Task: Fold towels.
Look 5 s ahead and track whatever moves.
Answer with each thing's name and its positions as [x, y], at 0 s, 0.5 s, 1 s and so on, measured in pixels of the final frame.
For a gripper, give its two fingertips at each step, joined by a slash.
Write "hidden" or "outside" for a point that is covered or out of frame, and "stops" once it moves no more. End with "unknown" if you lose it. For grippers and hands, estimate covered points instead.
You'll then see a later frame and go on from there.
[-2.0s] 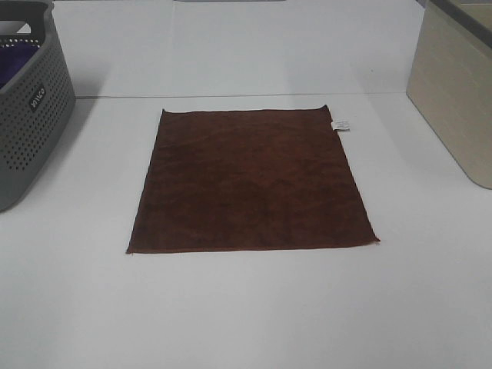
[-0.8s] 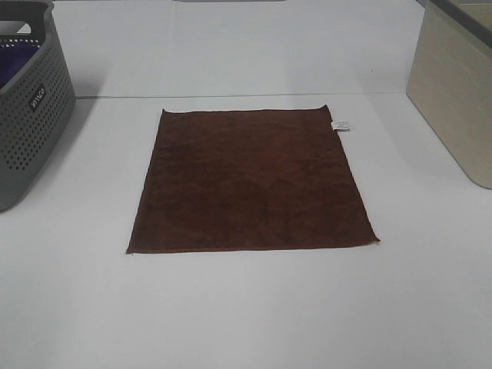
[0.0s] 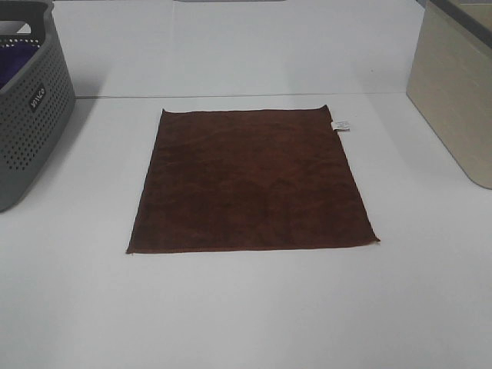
left gripper: outside outside outside outside outside outside [74, 203]/[29, 230] [118, 198]/[80, 225] [142, 199]/[110, 227] [172, 198]/[146, 224] [176, 215]/[168, 223]
right gripper: outside outside outside outside outside outside [426, 174]/[479, 199] [391, 176]/[431, 200] [377, 191]/[410, 214] [335, 196]/[363, 217] [328, 210]/[334, 216]

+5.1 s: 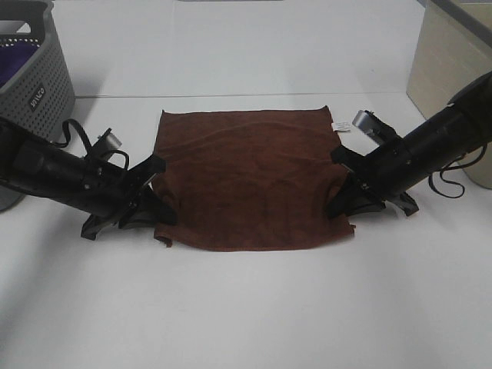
brown towel: [250, 181] [244, 202] [240, 216] [238, 184] [237, 170] [237, 169] [236, 169] [236, 169] [234, 169] [223, 169] [206, 166]
left gripper: [176, 218]/[171, 223] [159, 253]/[153, 259] [144, 273]/[139, 279] [146, 191]/[142, 196] [155, 151]/[141, 158] [168, 147]/[138, 161] [177, 146]/[132, 165] [166, 158]/[118, 173] [173, 163]/[142, 175] [146, 166]/[141, 170] [149, 140]/[144, 143]
right gripper: [327, 211]/[331, 216] [337, 238]/[341, 242] [344, 249]/[348, 253] [326, 161]/[330, 166] [313, 120]/[323, 128] [306, 121]/[327, 135] [302, 123]/[334, 142] [320, 128]/[358, 146] stops

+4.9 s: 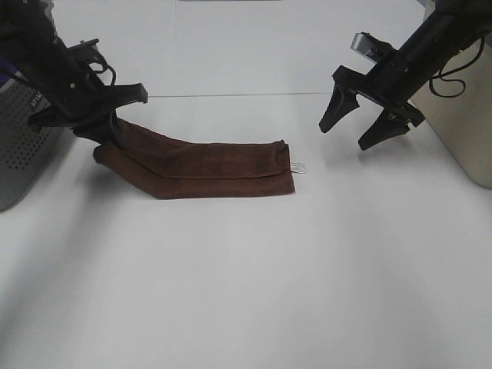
brown towel: [197, 165] [232, 167] [242, 166] stops
left gripper: [125, 144]/[119, 147] [217, 129]/[212, 132] [265, 131]/[242, 145] [279, 119]/[237, 146] [234, 108]/[193, 132] [193, 99]/[152, 120] [193, 105]/[152, 126] [147, 55]/[95, 71] outside outside outside
right gripper: [322, 129]/[361, 147] [322, 129]/[361, 147] [322, 129]/[361, 147] [310, 128]/[346, 149] [269, 132]/[299, 158] [234, 135]/[257, 165] [248, 131]/[271, 161] [300, 87]/[341, 101] [357, 28]/[416, 30] [429, 98]/[490, 100] outside

